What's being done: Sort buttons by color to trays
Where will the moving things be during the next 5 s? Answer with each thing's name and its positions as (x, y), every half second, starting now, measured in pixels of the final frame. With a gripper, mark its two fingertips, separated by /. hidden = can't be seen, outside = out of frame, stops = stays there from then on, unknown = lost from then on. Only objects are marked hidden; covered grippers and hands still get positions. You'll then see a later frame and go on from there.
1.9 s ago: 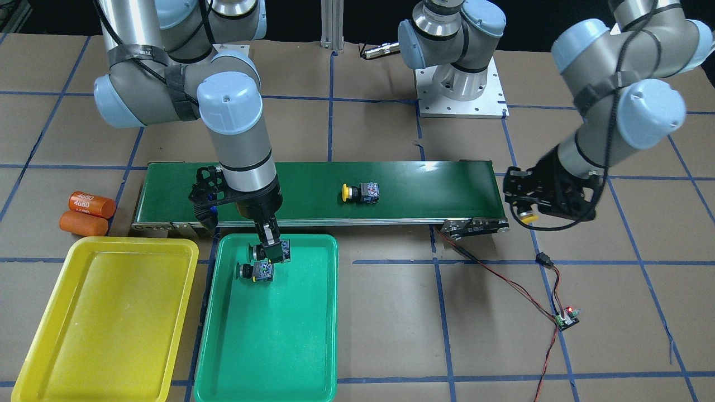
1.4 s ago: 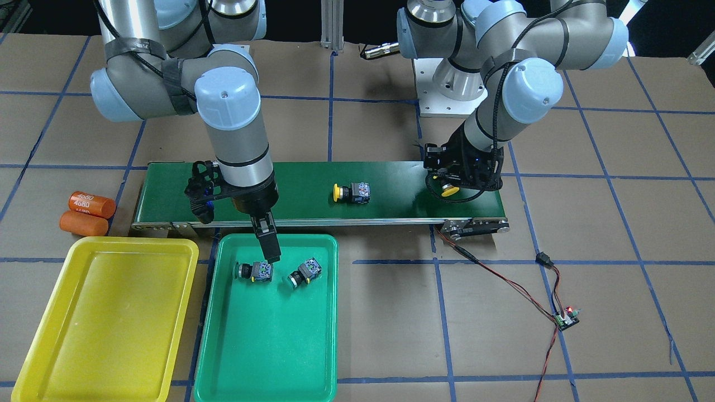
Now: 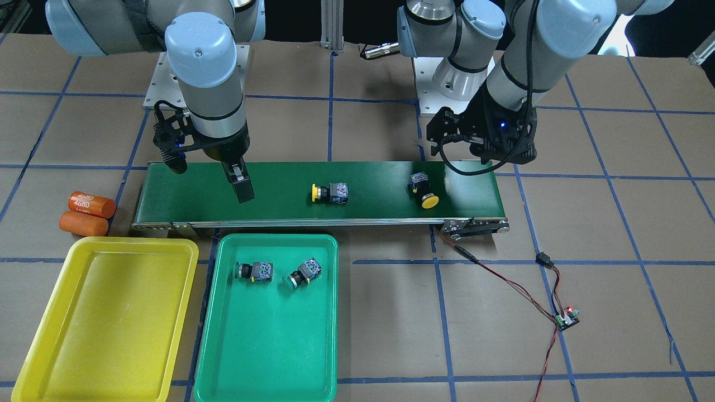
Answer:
yellow push button: (330, 193) (322, 193) (314, 193) (306, 193) (298, 193) (290, 193) (283, 193) (275, 193) (264, 194) (216, 224) (168, 254)
yellow push button: (423, 190) (416, 190) (409, 190) (401, 190) (393, 191) (385, 191) (378, 191) (370, 191) (361, 191) (353, 191) (345, 191)
robot's left gripper: (480, 161)/(435, 153) (510, 144)/(458, 137) (512, 144)/(459, 137) (515, 141)/(462, 134) (519, 143)/(465, 139) (519, 144)/(465, 140) (519, 144)/(465, 141) (521, 143)/(467, 140) (523, 143)/(468, 140) stops
robot's right gripper: (244, 198)/(229, 162) (242, 199)/(227, 164) (257, 198)/(244, 162) (264, 201)/(252, 166) (267, 204)/(257, 169) (270, 203)/(260, 169) (274, 201)/(264, 169) (275, 202)/(266, 170) (273, 201)/(267, 186) (227, 229)/(220, 214) (143, 269)/(135, 255)

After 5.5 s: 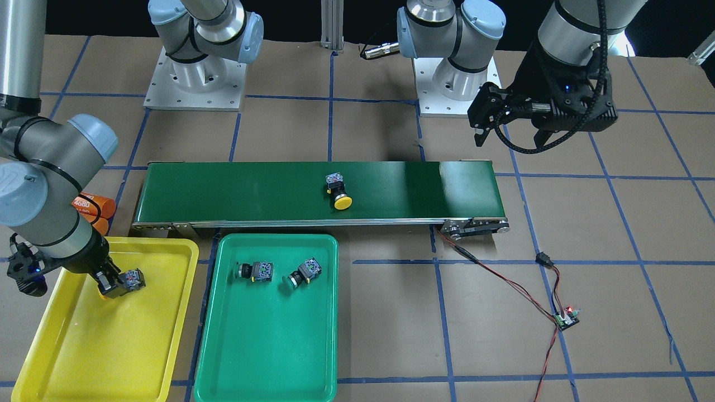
yellow push button: (337, 191) (329, 191) (321, 191) (312, 191) (304, 191) (295, 191) (287, 192) (278, 192) (269, 193) (261, 193) (227, 216)
robot's right gripper: (125, 291)/(116, 273) (120, 298)/(105, 266) (114, 251)/(97, 218) (165, 201)/(137, 176) (222, 182)/(176, 180) (230, 180)/(182, 188) (234, 186)/(188, 195) (252, 182)/(208, 190) (273, 174)/(234, 181) (275, 180)/(239, 185) (257, 188)/(239, 189)

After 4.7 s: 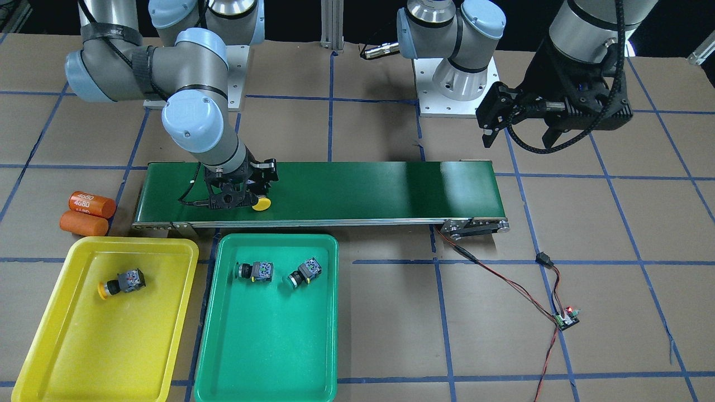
yellow push button: (258, 193) (214, 226) (169, 258) (137, 290) (141, 315) stops
robot's left gripper: (542, 145)/(487, 144) (541, 145)/(487, 144) (538, 146)/(485, 147) (534, 149)/(481, 149) (528, 149)/(476, 149) stops
robot's right gripper: (270, 182)/(239, 186) (255, 191)/(236, 193) (208, 220)/(187, 221) (144, 282)/(121, 283) (145, 249)/(93, 250) (174, 164)/(121, 166) (204, 143)/(153, 147) (207, 135)/(153, 139) (195, 121)/(141, 124) (202, 116)/(150, 116) (205, 116)/(154, 115)

